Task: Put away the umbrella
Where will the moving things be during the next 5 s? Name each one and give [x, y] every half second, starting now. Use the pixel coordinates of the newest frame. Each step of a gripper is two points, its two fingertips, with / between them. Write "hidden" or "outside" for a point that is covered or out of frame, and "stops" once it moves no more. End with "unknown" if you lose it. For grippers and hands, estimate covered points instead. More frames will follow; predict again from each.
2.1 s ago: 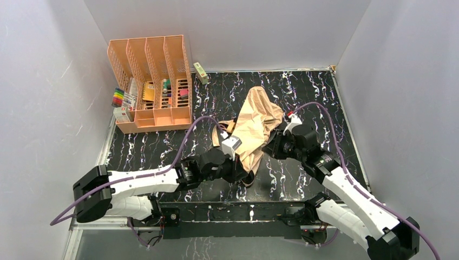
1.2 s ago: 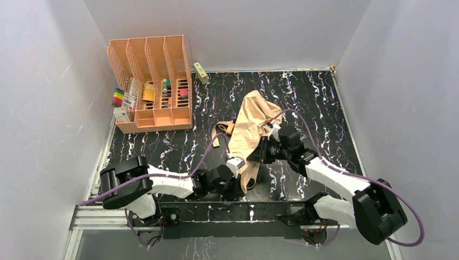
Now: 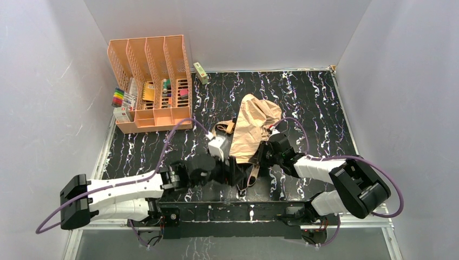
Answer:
robot's left gripper: [231, 167]/[245, 173] [238, 157]/[251, 162] [238, 176]/[255, 184] [241, 177]/[256, 181] [249, 180]/[250, 180] [266, 176]/[267, 177] [254, 192]/[263, 199] [256, 194]/[260, 197] [251, 182]/[253, 183] [249, 170]/[250, 170] [248, 168]/[249, 169]
robot's right gripper: [251, 161]/[252, 161] [253, 164]/[256, 165] [260, 148]/[266, 150] [265, 154]/[271, 156] [266, 155]/[272, 157] [266, 154]/[273, 156] [267, 156]/[272, 157] [260, 162]/[265, 163] [271, 171]/[279, 174] [264, 182]/[274, 184] [268, 190]/[270, 190]

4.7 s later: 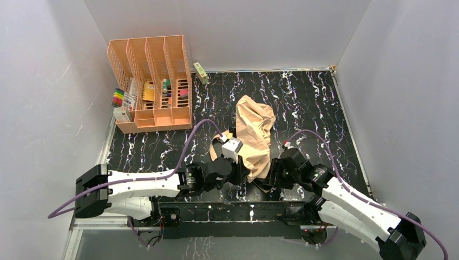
robot's left gripper: [249, 169]/[250, 170] [248, 168]/[249, 169] [243, 160]/[245, 160] [237, 156]/[238, 157] [236, 158]/[237, 159] [237, 160]/[239, 161] [238, 162]/[240, 163] [232, 161]/[243, 165] [220, 183]/[237, 190] [222, 186]/[242, 193] [222, 179]/[239, 183]
robot's right gripper: [264, 182]/[274, 184] [268, 190]/[270, 190] [258, 197]/[258, 197] [247, 195]/[249, 193] [240, 195]/[248, 190] [254, 185]/[254, 185] [254, 178]/[254, 178] [246, 177]/[246, 177] [245, 176]/[245, 176] [239, 171]/[239, 171] [238, 165]/[238, 165]

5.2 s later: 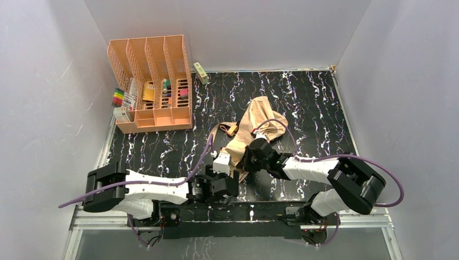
robot's left gripper: [222, 179]/[238, 182] [228, 174]/[240, 177] [228, 180]/[237, 182] [234, 182]/[235, 183] [240, 198]/[241, 200] [231, 202]/[234, 205] [228, 165]/[242, 173] [220, 170]/[238, 175] [233, 179]/[237, 181] [254, 177]/[255, 178] [243, 201]/[245, 202]
robot's right gripper: [238, 165]/[238, 165] [238, 166]/[238, 166] [239, 166]/[239, 166] [242, 168]/[242, 168] [245, 168]/[245, 168] [247, 167]/[247, 167] [256, 160]/[256, 160] [260, 161]/[261, 161] [259, 162]/[261, 162] [259, 155]/[260, 155] [246, 159]/[247, 159]

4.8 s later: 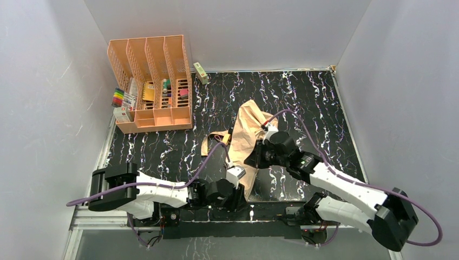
robot's left gripper: [243, 201]/[248, 204] [236, 195]/[251, 205] [220, 148]/[240, 152] [225, 110]/[242, 107] [237, 113]/[250, 111] [248, 109]/[254, 108] [254, 95]/[256, 95] [249, 108]/[253, 108] [250, 110]/[250, 110] [250, 132]/[251, 132] [244, 173]/[248, 174]
robot's right gripper: [245, 161]/[245, 161] [247, 175]/[247, 175] [244, 171]/[244, 171] [250, 170]/[250, 170] [250, 170]/[250, 170] [250, 170]/[250, 170] [250, 170]/[250, 170] [250, 170]/[250, 170] [251, 170]/[251, 170] [245, 163]/[245, 163] [261, 160]/[263, 161]

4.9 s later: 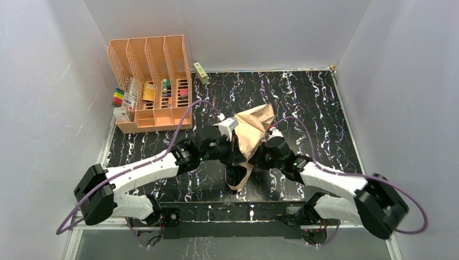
robot's left gripper: [246, 158]/[246, 158] [243, 180]/[251, 183] [240, 190]/[242, 191] [238, 194]/[240, 195] [234, 184]/[249, 191] [222, 131]/[242, 134] [248, 120]/[267, 126] [258, 119]/[266, 122] [257, 118]/[258, 118] [250, 112]/[250, 112] [248, 142]/[249, 142]
robot's right gripper: [249, 161]/[252, 161] [261, 159]/[263, 159] [243, 159]/[244, 159] [238, 169]/[238, 169] [241, 172]/[241, 172] [250, 170]/[250, 170] [251, 171]/[251, 171] [251, 171]/[251, 171] [250, 171]/[250, 171] [245, 168]/[245, 168] [244, 170]/[244, 170]

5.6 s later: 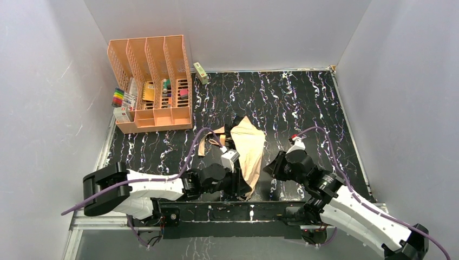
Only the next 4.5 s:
robot's left gripper: [246, 186]/[252, 188] [243, 193]/[251, 196] [244, 194]/[253, 198] [236, 182]/[251, 189] [219, 128]/[238, 129] [233, 117]/[249, 117] [241, 118]/[253, 117] [245, 120]/[252, 120] [248, 113]/[252, 113] [245, 110]/[253, 111]
robot's right gripper: [264, 168]/[266, 169] [251, 159]/[252, 159] [246, 169]/[246, 169] [246, 173]/[246, 173] stops

